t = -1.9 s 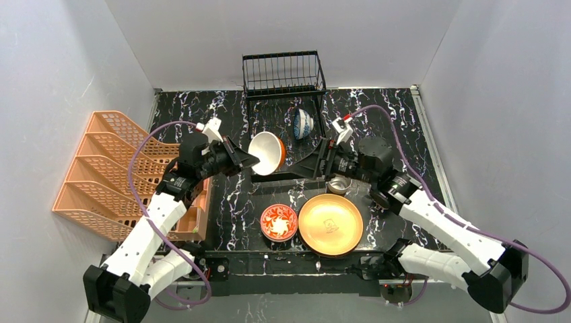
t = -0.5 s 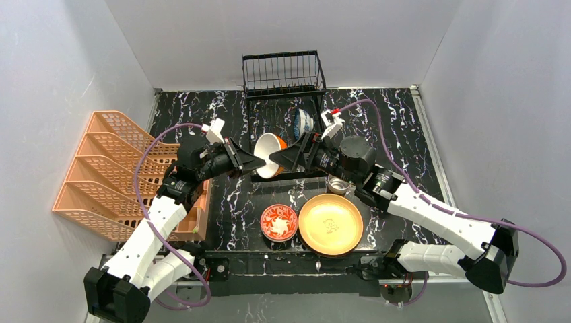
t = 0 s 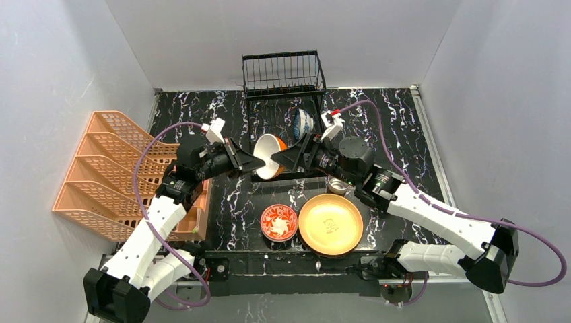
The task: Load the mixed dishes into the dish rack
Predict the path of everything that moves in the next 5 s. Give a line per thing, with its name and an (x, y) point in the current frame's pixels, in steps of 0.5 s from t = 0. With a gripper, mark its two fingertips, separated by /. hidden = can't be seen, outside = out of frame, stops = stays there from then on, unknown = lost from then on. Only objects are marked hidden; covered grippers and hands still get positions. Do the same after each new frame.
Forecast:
orange bowl with white interior: (269, 156) (270, 155) (275, 152) (281, 151) (283, 148) (279, 142) (280, 137) (282, 133) (282, 131) (280, 128) (278, 127)
robot's left gripper: (263, 163)/(264, 162) (262, 163)/(264, 162) (247, 160)/(262, 153) (220, 162)/(244, 156) (207, 171)/(233, 164) (205, 181)/(231, 174) stops
robot's right gripper: (272, 155)/(284, 155) (273, 155)/(284, 155) (276, 153)/(289, 153) (274, 147)/(291, 145) (277, 151)/(295, 146) (271, 140)/(288, 135) (274, 137)/(291, 133) (275, 132)/(292, 130) (274, 128)/(290, 127) (271, 128)/(287, 128) (267, 129)/(283, 128)

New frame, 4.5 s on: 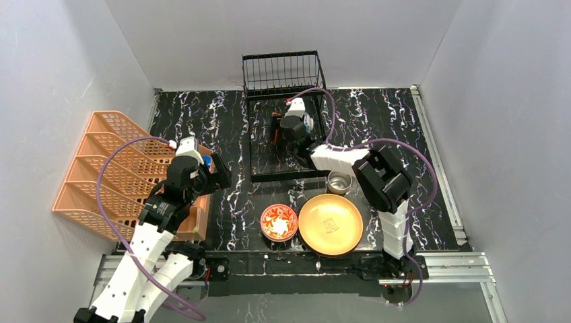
robot's left gripper: (204, 179)/(230, 172) (204, 179)/(230, 172) (204, 179)/(230, 172) (204, 179)/(230, 172) (203, 179)/(229, 172) (209, 181)/(235, 176) (225, 184)/(249, 179) (250, 204)/(272, 204) (259, 213)/(273, 216) (257, 214)/(267, 216) (260, 218)/(264, 219)
robot's right gripper: (270, 128)/(286, 128) (267, 129)/(283, 128) (266, 129)/(283, 128) (263, 134)/(285, 133) (269, 131)/(292, 130) (286, 136)/(311, 135) (313, 155)/(338, 153) (321, 165)/(347, 163) (323, 171)/(348, 169) stops

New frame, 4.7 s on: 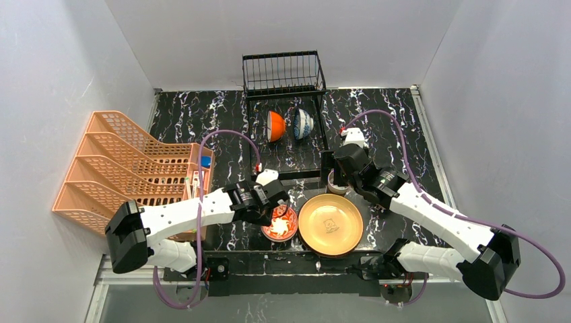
red and white patterned bowl: (279, 222) (279, 222) (279, 221) (279, 218) (279, 212) stops
robot's left gripper: (257, 217)/(264, 219) (260, 218)/(263, 219) (261, 217)/(262, 217) (262, 210)/(263, 211) (260, 205)/(261, 205) (260, 204)/(261, 204) (260, 204)/(262, 204) (261, 204)/(262, 204) (257, 203)/(270, 205) (258, 205)/(271, 207) (263, 207)/(265, 208)
robot's right gripper: (322, 173)/(347, 171) (321, 173)/(346, 172) (320, 173)/(346, 172) (316, 176)/(341, 174) (302, 185)/(320, 181) (292, 206)/(306, 201) (288, 209)/(297, 206) (290, 206)/(290, 206) stops

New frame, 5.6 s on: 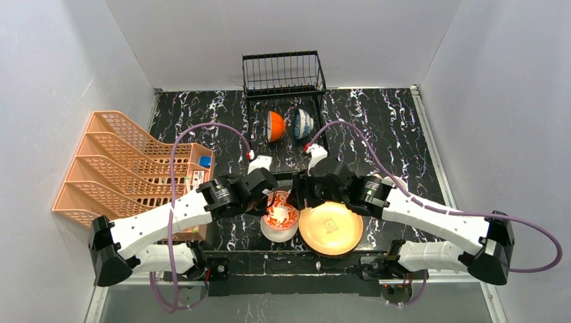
red and white patterned bowl: (280, 210) (278, 192) (278, 181) (277, 170) (276, 167) (274, 167) (274, 167) (273, 168) (283, 157) (294, 143) (323, 134)
robot's left gripper: (263, 206)/(265, 206) (265, 192)/(266, 192) (267, 178)/(267, 178) (270, 172)/(271, 171) (271, 171)/(271, 171) (269, 171)/(269, 171) (268, 171)/(269, 171) (266, 175)/(271, 170) (254, 172)/(268, 164) (233, 173)/(255, 168) (224, 180)/(249, 177)
robot's right gripper: (287, 200)/(301, 195) (287, 193)/(309, 186) (287, 182)/(307, 179) (281, 169)/(301, 170) (275, 165)/(293, 165) (273, 164)/(290, 164) (274, 163)/(289, 164) (274, 163)/(289, 164) (277, 156)/(295, 155) (285, 142)/(306, 139) (309, 130)/(329, 126)

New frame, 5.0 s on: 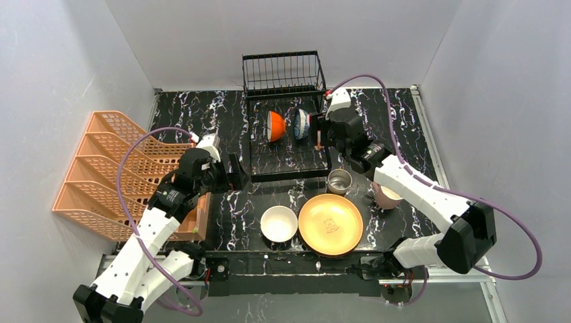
red and white patterned bowl: (323, 134) (319, 144) (315, 148) (314, 150) (310, 152) stops
robot's left gripper: (224, 180)/(249, 177) (222, 181)/(247, 179) (223, 181)/(247, 179) (223, 181)/(247, 179) (223, 181)/(247, 179) (223, 181)/(247, 179) (223, 181)/(247, 179) (222, 181)/(247, 179) (227, 184)/(251, 182) (247, 204)/(272, 207) (253, 220)/(274, 224)
robot's right gripper: (309, 130)/(329, 126) (304, 142)/(323, 138) (302, 145)/(320, 142) (302, 148)/(320, 146) (300, 149)/(317, 149) (299, 151)/(316, 151) (298, 152)/(319, 152) (302, 146)/(324, 146) (320, 129)/(344, 132) (324, 154)/(348, 156) (323, 159)/(346, 160)

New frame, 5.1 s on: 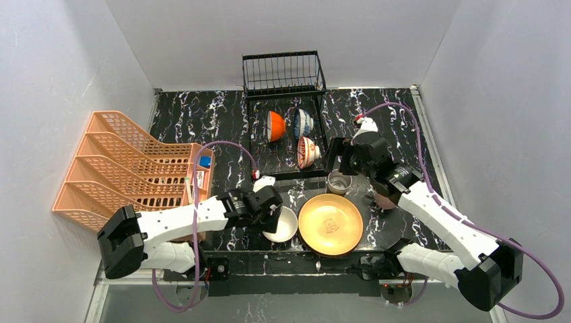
plain cream bowl: (279, 224) (279, 224) (278, 226) (275, 206) (273, 184) (272, 172) (273, 168) stops
robot's left gripper: (254, 222)/(272, 226) (260, 223)/(264, 224) (261, 220)/(262, 221) (253, 209)/(254, 209) (259, 187)/(260, 187) (260, 174)/(261, 174) stops
robot's right gripper: (322, 160)/(346, 161) (323, 163)/(346, 165) (321, 164)/(344, 166) (308, 165)/(326, 165) (291, 174)/(304, 175) (285, 172)/(296, 175) (280, 169)/(291, 173) (276, 168)/(286, 173) (274, 166)/(284, 171) stops

